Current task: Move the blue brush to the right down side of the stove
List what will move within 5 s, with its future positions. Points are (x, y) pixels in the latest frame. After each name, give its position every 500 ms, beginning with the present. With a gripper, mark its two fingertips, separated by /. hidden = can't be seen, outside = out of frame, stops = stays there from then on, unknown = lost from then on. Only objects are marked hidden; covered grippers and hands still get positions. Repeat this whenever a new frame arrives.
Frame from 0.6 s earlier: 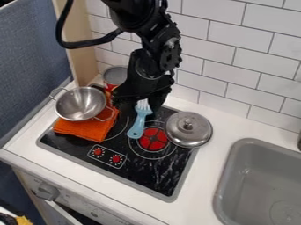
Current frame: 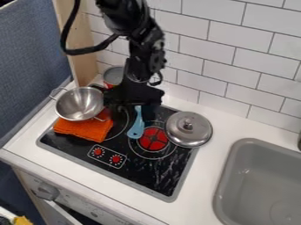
blue brush: (140, 118) (140, 118) (140, 118) (141, 115) (144, 109) (144, 109) (143, 108) (142, 123) (142, 148) (150, 162) (158, 175)
black robot gripper: (119, 122)/(150, 119) (123, 121)/(152, 121) (126, 120)/(153, 123) (134, 117)/(150, 120) (140, 114)/(150, 115) (139, 113)/(150, 115) (137, 113)/(149, 114) (136, 129)/(149, 129) (135, 154)/(150, 155) (145, 164)/(158, 167) (155, 175)/(166, 179)

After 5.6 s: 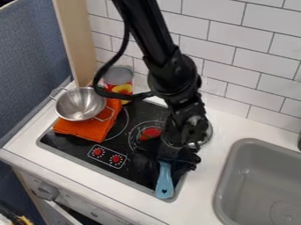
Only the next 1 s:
black robot gripper: (149, 176)/(176, 184) (145, 163)/(182, 170) (144, 149)/(183, 157)

